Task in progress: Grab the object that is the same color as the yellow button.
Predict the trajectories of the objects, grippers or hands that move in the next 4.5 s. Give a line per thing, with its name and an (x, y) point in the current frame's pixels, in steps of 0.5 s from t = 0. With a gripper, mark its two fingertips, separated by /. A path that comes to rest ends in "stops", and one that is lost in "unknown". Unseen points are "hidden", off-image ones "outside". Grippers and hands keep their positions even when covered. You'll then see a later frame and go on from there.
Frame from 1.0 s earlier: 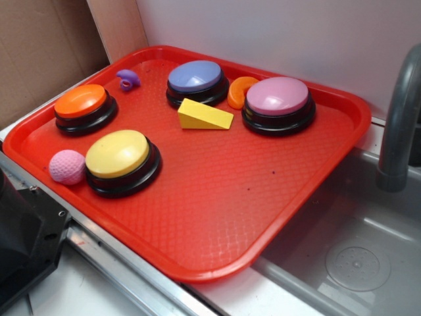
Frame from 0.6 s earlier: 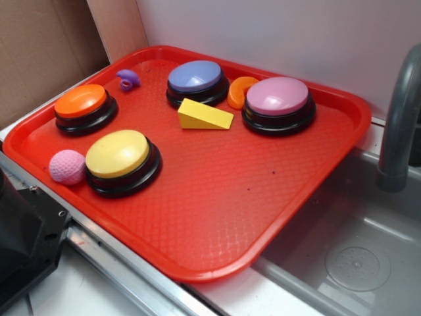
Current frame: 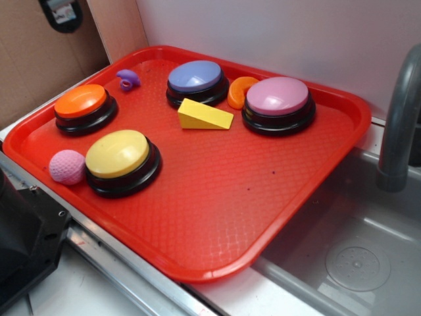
yellow wedge block: (203, 116) (203, 116) (203, 116) (203, 116) (203, 116) (203, 116) (198, 110) (186, 94) (174, 79) (164, 66)
blue button: (197, 84) (197, 84) (197, 84) (197, 84) (194, 83) (189, 82) stops
robot's right gripper: outside/(72, 22) (138, 28)/(131, 59) (187, 62)/(169, 93) (209, 90)/(187, 119) (220, 101)/(197, 129) (221, 105)/(198, 133) (214, 108)/(194, 133) (208, 112)/(193, 131) (197, 104)/(185, 123) (156, 59)/(159, 75)

